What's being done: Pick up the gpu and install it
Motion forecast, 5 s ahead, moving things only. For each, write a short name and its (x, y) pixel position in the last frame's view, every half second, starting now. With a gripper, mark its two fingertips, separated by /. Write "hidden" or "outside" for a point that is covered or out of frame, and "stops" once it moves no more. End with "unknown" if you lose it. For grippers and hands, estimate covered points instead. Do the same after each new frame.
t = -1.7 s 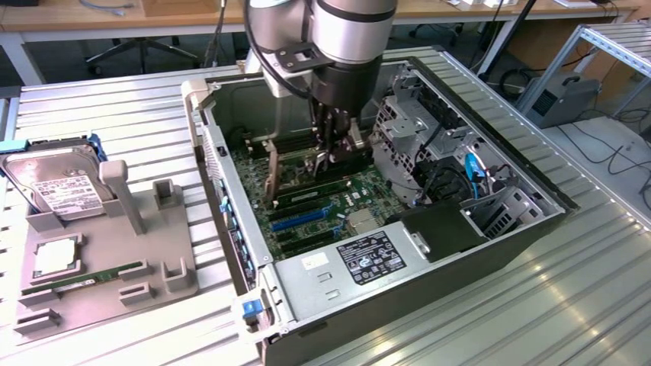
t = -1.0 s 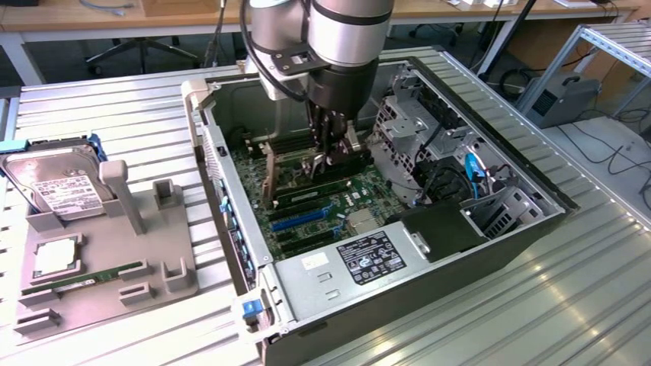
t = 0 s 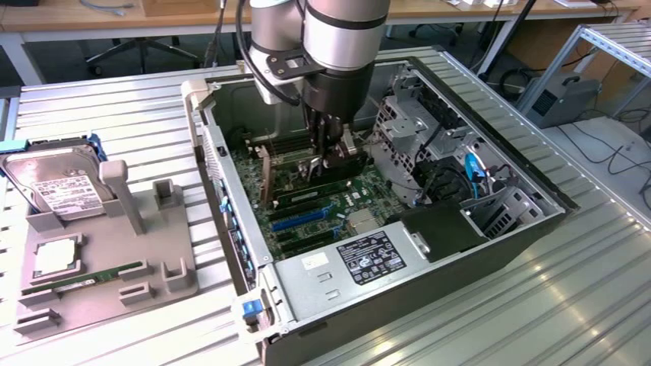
black graphics card: (317, 175) (316, 177) (315, 177) (314, 179) (313, 180) (312, 181) (311, 182) stops
gripper: (320, 162)/(325, 170) (319, 164)/(323, 172) (318, 165)/(322, 174) (316, 167)/(321, 176) (316, 168)/(321, 177) (315, 170)/(320, 178) (314, 171)/(319, 180) (314, 172)/(319, 180) stops

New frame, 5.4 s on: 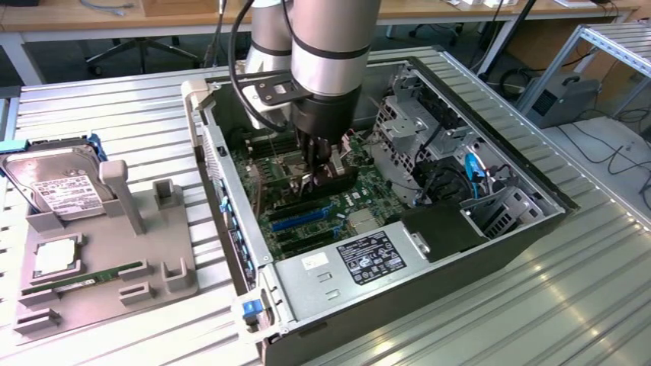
black graphics card: (309, 188) (308, 191) (306, 193) (306, 195) (305, 197) (304, 198) stops
gripper: (311, 178)/(316, 187) (310, 180)/(315, 189) (308, 182)/(313, 191) (307, 184)/(312, 193) (306, 187)/(310, 196) (305, 189)/(309, 198) (304, 190)/(308, 199) (304, 191)/(308, 200) stops

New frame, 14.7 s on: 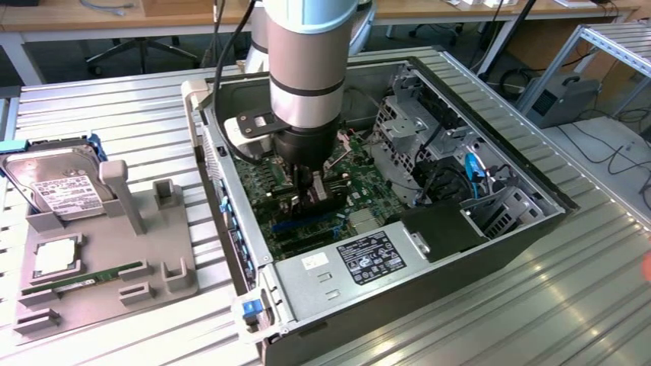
gripper: (301, 200)/(305, 209) (301, 200)/(305, 209) (303, 201)/(307, 210) (303, 201)/(307, 210) (302, 199)/(308, 212) (302, 196)/(309, 208) (304, 186)/(310, 199) (305, 182)/(311, 194) (316, 184)/(318, 187) (325, 183)/(325, 183) (326, 182)/(326, 183)

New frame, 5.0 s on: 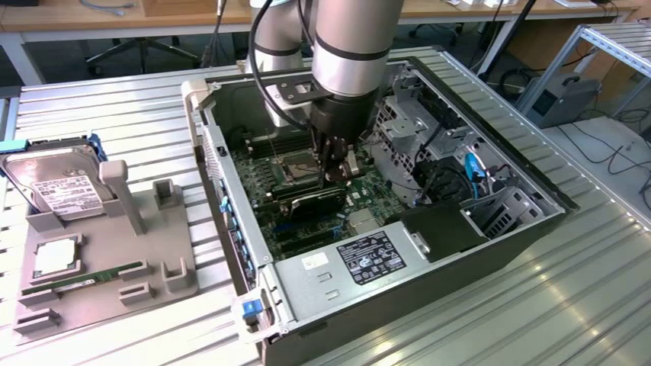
gripper: (326, 182)/(326, 183) (326, 182)/(326, 183) (326, 182)/(326, 183) (322, 184)/(322, 184) (319, 185)/(320, 186) (308, 190)/(308, 190) (304, 192)/(304, 193) stops

